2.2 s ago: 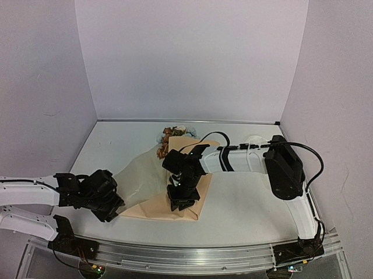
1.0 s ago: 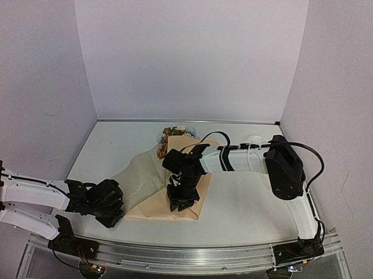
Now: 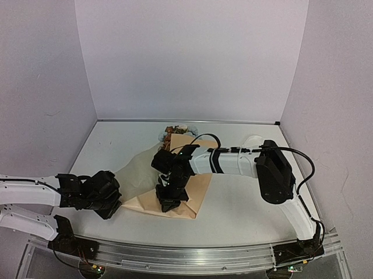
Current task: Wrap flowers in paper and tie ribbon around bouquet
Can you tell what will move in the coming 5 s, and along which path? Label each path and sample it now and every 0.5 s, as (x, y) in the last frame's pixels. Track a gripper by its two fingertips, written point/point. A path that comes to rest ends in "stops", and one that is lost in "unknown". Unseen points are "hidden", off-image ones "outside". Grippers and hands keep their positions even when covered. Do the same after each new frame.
tan wrapping paper: (168, 177) (171, 176) (174, 176) (174, 176) (178, 174) (182, 171) (186, 172) stops
left gripper: (122, 203)/(121, 206) (126, 188)/(126, 191) (135, 183)/(134, 186) (138, 183)/(137, 186) (150, 177)/(149, 180) (179, 175)/(177, 179) (198, 190)/(196, 193) (202, 191)/(200, 194) stops
right gripper: (163, 211)/(166, 212) (164, 214)/(166, 214) (158, 212)/(163, 212) (174, 186)/(183, 188) (198, 198)/(203, 199) (195, 199)/(200, 200) (201, 189)/(209, 192) (209, 174)/(222, 181) (212, 175)/(225, 182) (207, 173)/(220, 179) (206, 175)/(211, 177)

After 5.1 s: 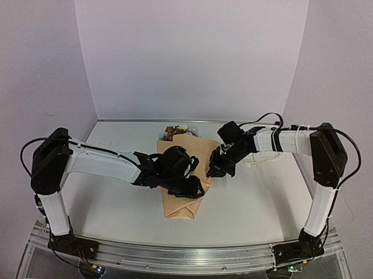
left gripper: (204, 192)/(202, 196) (181, 187)/(180, 190) (178, 191)/(177, 194) (177, 196)/(175, 199) (174, 207)/(173, 209) (173, 210)/(172, 213) (174, 206)/(172, 209) (173, 206)/(172, 209) (172, 208)/(171, 211) (171, 209)/(170, 212) (170, 201)/(168, 204)
right gripper: (206, 176)/(210, 177) (204, 175)/(212, 178) (201, 179)/(208, 182) (193, 189)/(198, 190) (189, 199)/(193, 200) (188, 204)/(192, 206) (187, 208)/(190, 209) (185, 209)/(189, 210) stops

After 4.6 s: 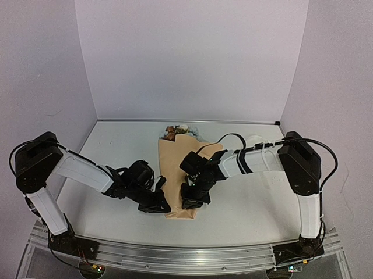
left gripper: (171, 209)/(170, 212) (169, 199)/(168, 202) (168, 189)/(166, 192) (165, 178)/(164, 181) (161, 161)/(160, 163) (157, 144)/(155, 146) (155, 133)/(153, 136) (164, 147)/(161, 151) (172, 163)/(169, 166) (171, 157)/(168, 161) (172, 156)/(169, 160)
right gripper: (182, 208)/(186, 209) (183, 208)/(186, 209) (183, 208)/(186, 209) (183, 208)/(187, 209) (184, 208)/(188, 209) (185, 208)/(189, 210) (191, 198)/(198, 200) (210, 192)/(220, 195) (241, 177)/(254, 183) (249, 153)/(261, 158) (249, 151)/(256, 154)

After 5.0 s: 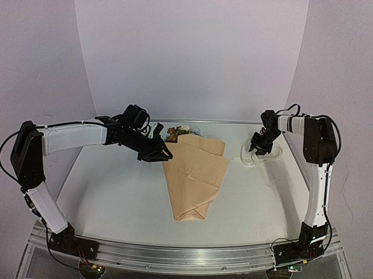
cream printed ribbon: (260, 155) (257, 153) (250, 164) (239, 172) (234, 173) (231, 173) (216, 174) (205, 176) (201, 177) stops
left gripper: (173, 156)/(169, 160) (174, 150)/(172, 154) (191, 158)/(189, 162) (200, 172)/(207, 180) (197, 174)/(209, 183) (204, 175)/(206, 179) (182, 165)/(181, 169) (164, 165)/(164, 168) (157, 166)/(156, 169) (154, 164)/(153, 168) (152, 163)/(151, 166)
right gripper: (249, 151)/(256, 154) (249, 146)/(253, 148) (237, 159)/(240, 160) (216, 170)/(219, 172) (205, 169)/(208, 172) (206, 164)/(214, 173) (239, 164)/(252, 175) (244, 172)/(258, 180) (242, 182)/(255, 188) (240, 181)/(251, 189) (233, 176)/(243, 183)

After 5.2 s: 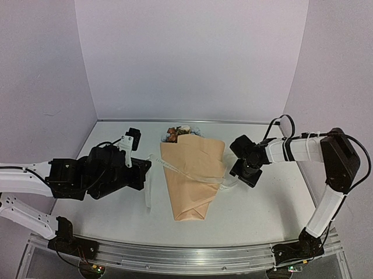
cream printed ribbon: (198, 176) (197, 177) (196, 176) (196, 175) (200, 178) (203, 186) (198, 201) (192, 205) (186, 209) stops
left gripper: (152, 162)/(150, 166) (150, 162)/(149, 165) (148, 159)/(147, 163) (137, 152)/(137, 156) (108, 133)/(107, 137) (89, 146)/(89, 150) (89, 162)/(89, 166) (84, 172)/(83, 176) (79, 182)/(77, 185) (88, 155)/(79, 163) (133, 152)/(136, 158)
right gripper: (231, 175)/(240, 181) (227, 176)/(235, 181) (225, 178)/(231, 184) (242, 178)/(245, 180) (285, 174)/(288, 176) (298, 175)/(301, 177) (298, 182)/(303, 183) (295, 188)/(304, 188) (293, 193)/(305, 193) (264, 184)/(286, 189) (221, 179)/(241, 189)

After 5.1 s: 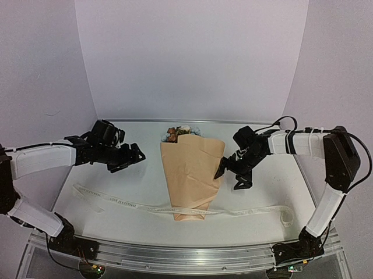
tan wrapping paper: (192, 174) (192, 174) (190, 171) (190, 167) (191, 165) (193, 164) (196, 163) (197, 166) (197, 175) (196, 183) (198, 184)
bunch of flowers: (184, 153) (184, 153) (184, 151) (186, 147) (188, 146) (190, 145) (193, 146) (194, 149) (192, 157) (190, 162) (190, 163)
cream printed ribbon: (185, 210) (185, 210) (185, 213) (185, 215) (185, 216) (184, 211) (184, 204) (183, 197) stops
left gripper: (140, 152)/(145, 158) (163, 167)/(169, 174) (169, 180)/(171, 185) (171, 201)/(171, 205) (172, 213)/(171, 216) (172, 208)/(170, 211) (172, 199)/(171, 202) (173, 191)/(172, 195) (174, 188)/(173, 191) (172, 186)/(169, 190) (168, 182)/(161, 186)
right gripper: (214, 178)/(234, 189) (205, 181)/(218, 192) (204, 180)/(211, 185) (206, 176)/(208, 179) (207, 171)/(210, 174) (208, 168)/(211, 170) (210, 167)/(212, 170) (211, 170)/(213, 173) (210, 181)/(214, 185) (216, 191)/(224, 196) (229, 194)/(245, 205)

